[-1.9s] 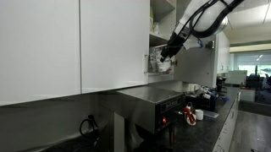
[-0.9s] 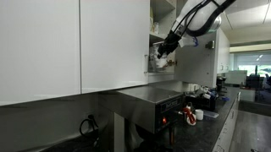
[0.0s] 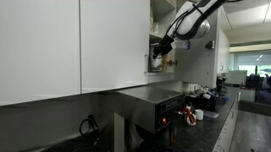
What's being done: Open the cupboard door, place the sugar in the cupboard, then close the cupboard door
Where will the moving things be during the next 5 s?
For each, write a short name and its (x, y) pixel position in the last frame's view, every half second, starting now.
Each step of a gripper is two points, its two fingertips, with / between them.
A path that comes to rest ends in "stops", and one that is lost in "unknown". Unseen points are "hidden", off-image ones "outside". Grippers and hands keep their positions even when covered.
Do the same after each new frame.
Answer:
white sugar bag: (155, 56) (154, 57) (152, 57) (154, 58) (155, 58) (155, 59) (153, 59) stops
gripper: (159, 58)/(154, 58) (156, 59)/(151, 59) (155, 60)/(150, 59) (157, 59)/(153, 58) (159, 60)/(155, 59) (159, 60)/(155, 60) (156, 61)/(152, 61) (153, 61)/(149, 61) (152, 61)/(148, 61) (153, 59)/(147, 58) (153, 59)/(147, 58)

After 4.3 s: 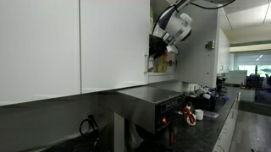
gripper: (153, 60)/(147, 59) (153, 58)/(147, 58) (155, 60)/(149, 59) (158, 60)/(152, 60) (161, 60)/(155, 60) (163, 61)/(156, 62) (166, 60)/(159, 61) (169, 59)/(161, 60) (172, 59)/(165, 62) (172, 65)/(165, 68) (181, 65)/(174, 70)

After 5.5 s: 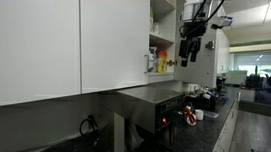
gripper: (191, 62)/(184, 66) (198, 58)/(190, 63) (198, 59)/(190, 64) (200, 55)/(192, 60) (204, 46)/(195, 51) (212, 38)/(201, 44) (221, 33)/(208, 39) (225, 32)/(211, 38) (230, 31)/(214, 37) (229, 28)/(214, 33) (221, 30)/(207, 35)

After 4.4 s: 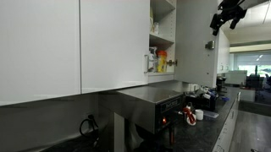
white cupboard door: (196, 41) (195, 42) (193, 42) (190, 42) (184, 42) (177, 42) (170, 41) (164, 41) stops
gripper: (231, 28)/(215, 34) (223, 29)/(208, 34) (215, 32)/(201, 37) (204, 34)/(192, 39) (192, 39)/(181, 43) (180, 44)/(171, 49) (168, 47)/(160, 51) (159, 50)/(152, 54) (160, 57)/(153, 61) (169, 64)/(162, 67) (183, 69)/(176, 72)

